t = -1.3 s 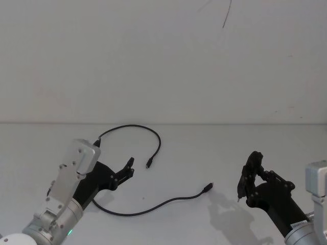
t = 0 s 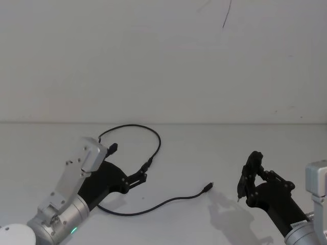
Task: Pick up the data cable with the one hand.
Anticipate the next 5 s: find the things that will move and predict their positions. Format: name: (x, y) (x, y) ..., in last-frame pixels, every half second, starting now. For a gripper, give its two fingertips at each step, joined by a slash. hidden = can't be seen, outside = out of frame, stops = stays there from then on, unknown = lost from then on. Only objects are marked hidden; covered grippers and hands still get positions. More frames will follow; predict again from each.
robot's left gripper: (118, 144)/(147, 164) (141, 153)/(166, 175) (158, 168)/(178, 190) (159, 173)/(177, 194) (170, 178)/(186, 203) (176, 180)/(191, 207) (178, 184)/(190, 204) (181, 191)/(185, 199) (181, 194)/(182, 196) (181, 189)/(182, 191) (171, 195)/(172, 198)

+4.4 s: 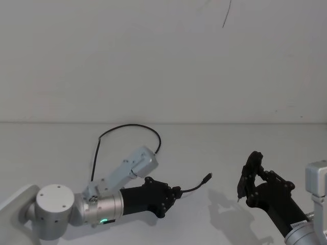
black data cable: (139, 169) (139, 172) (139, 174) (139, 177) stops
black voltage tester pen: (249, 174) (248, 173) (248, 173) (247, 172) (240, 163) (241, 160) (243, 157) (242, 156) (242, 155) (236, 157) (231, 159)
robot's left gripper: (182, 190)/(183, 192) (173, 193)/(174, 196) (168, 200)/(169, 202) (171, 202)/(172, 205) stops
robot's right gripper: (246, 170)/(256, 167) (246, 170)/(256, 167) (246, 170)/(256, 167) (245, 168)/(254, 166) (237, 159)/(246, 157) (239, 155)/(248, 154) (242, 152)/(250, 151) (242, 150)/(250, 149) (241, 150)/(249, 150) (236, 152)/(244, 152) (230, 153)/(238, 152)

